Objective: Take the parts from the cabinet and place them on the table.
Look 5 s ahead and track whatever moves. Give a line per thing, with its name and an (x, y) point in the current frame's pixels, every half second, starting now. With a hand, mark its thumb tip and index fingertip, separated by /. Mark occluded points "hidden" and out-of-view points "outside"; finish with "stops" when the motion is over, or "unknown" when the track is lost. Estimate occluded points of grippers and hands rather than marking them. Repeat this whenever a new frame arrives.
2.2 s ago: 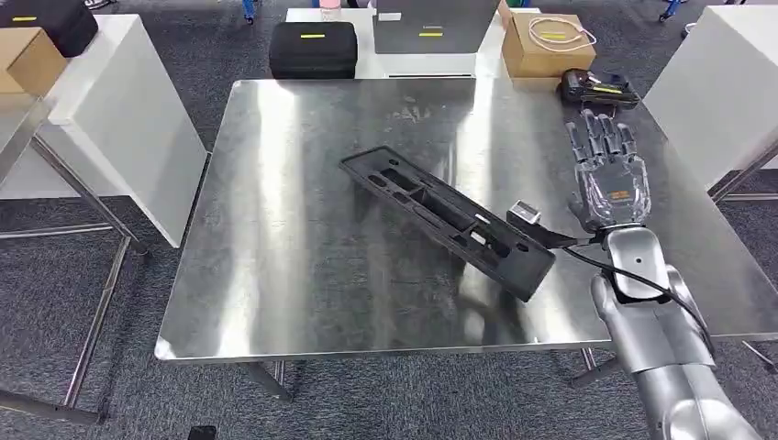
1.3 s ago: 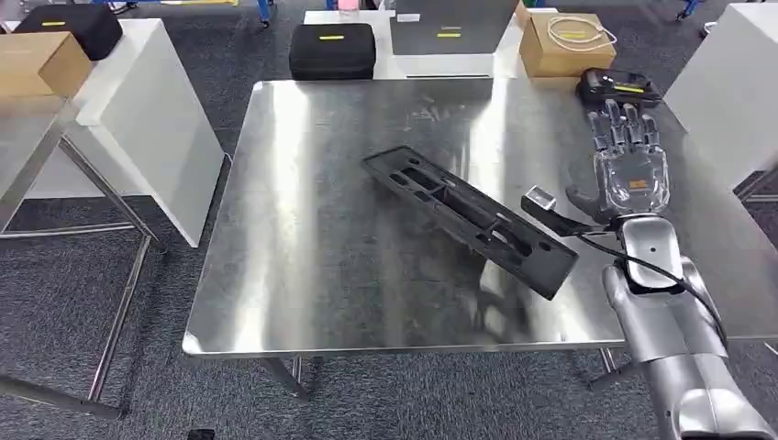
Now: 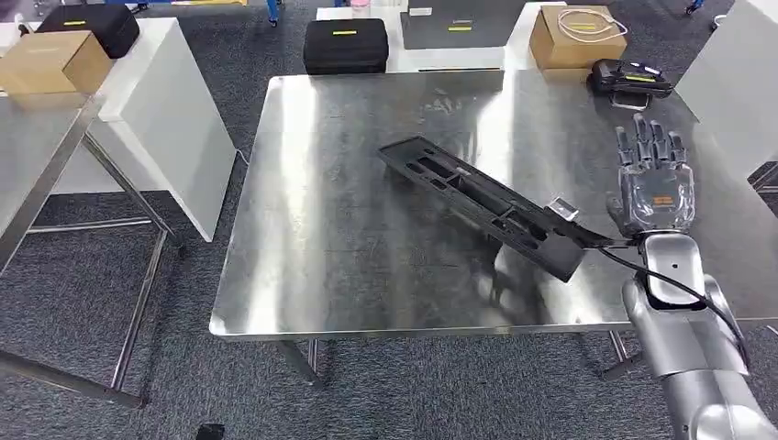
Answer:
black plastic panel: (483, 207) (489, 207) (476, 198) (471, 183) (471, 164) (463, 144) (454, 123) (448, 105) (383, 98) (229, 105) (75, 112)
right robot hand: (609, 198)/(620, 128) (616, 213)/(627, 137) (617, 213)/(629, 137) (613, 218)/(631, 145) (606, 227)/(634, 159) (608, 269)/(651, 223) (612, 320)/(671, 300) outside outside outside outside
left hand of person in white skirt: outside outside outside outside (225, 22)/(224, 30) (208, 41)/(208, 51) (187, 66)/(189, 77) (172, 70)/(173, 82) (141, 76)/(139, 89) (83, 91)/(77, 106) (24, 107)/(15, 124)
right hand of person in white skirt: outside outside outside outside outside outside (312, 33)/(333, 41) (345, 62)/(366, 61) (324, 80)/(343, 75) (209, 72)/(223, 70) (95, 63)/(103, 66)

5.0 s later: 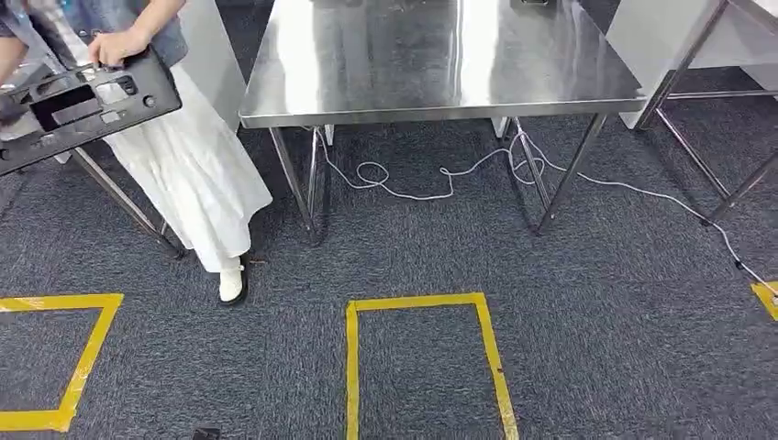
black plastic panel: (75, 112) (49, 172) (23, 231) hidden hidden hidden hidden hidden hidden hidden hidden
right hand of person in white skirt: (95, 63)/(103, 66) (56, 127)/(67, 130) (18, 191)/(31, 194) outside outside outside outside outside outside outside outside

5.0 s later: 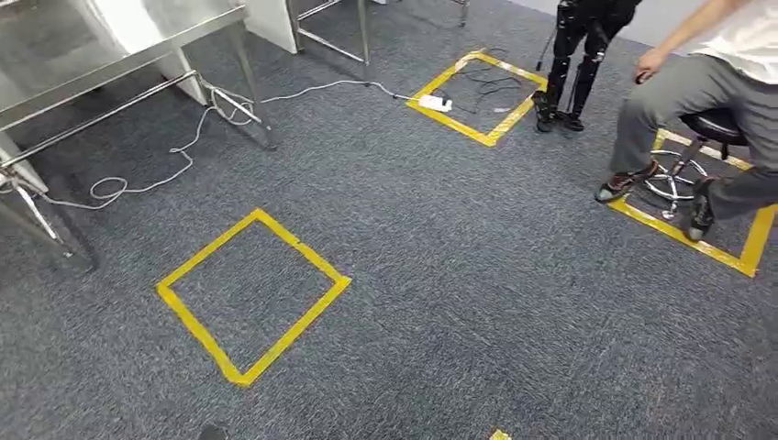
black plastic panel: hidden hidden hidden hidden hidden (728, 263) (676, 227) (604, 193) (533, 158) (462, 124) (399, 112)
left hand of person in grey trousers: (647, 78)/(636, 81) (558, 61)/(548, 66) (469, 45)/(461, 51) (381, 28)/(373, 35) (305, 32)/(298, 39) (227, 37)/(221, 45) (142, 55)/(136, 64) (85, 73)/(80, 83) outside outside outside
right hand of person in grey trousers: outside outside outside (508, 35)/(513, 43) (431, 27)/(436, 34) (355, 19)/(360, 26) (278, 22)/(285, 28) (227, 32)/(236, 38) outside outside outside

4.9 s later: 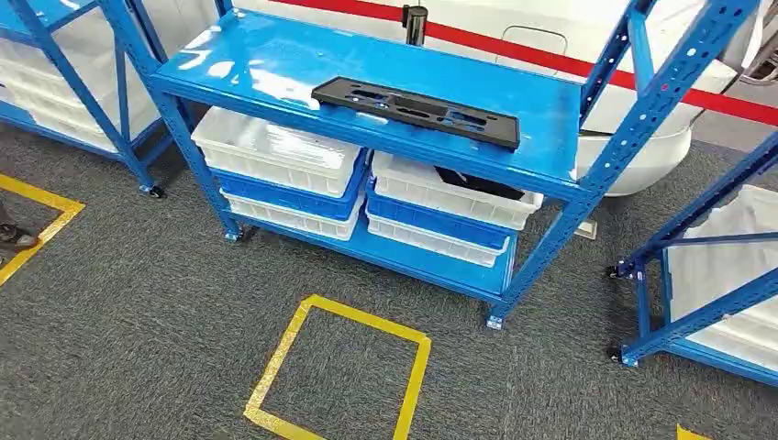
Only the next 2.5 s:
black plastic panel: (417, 112) (329, 113) stops

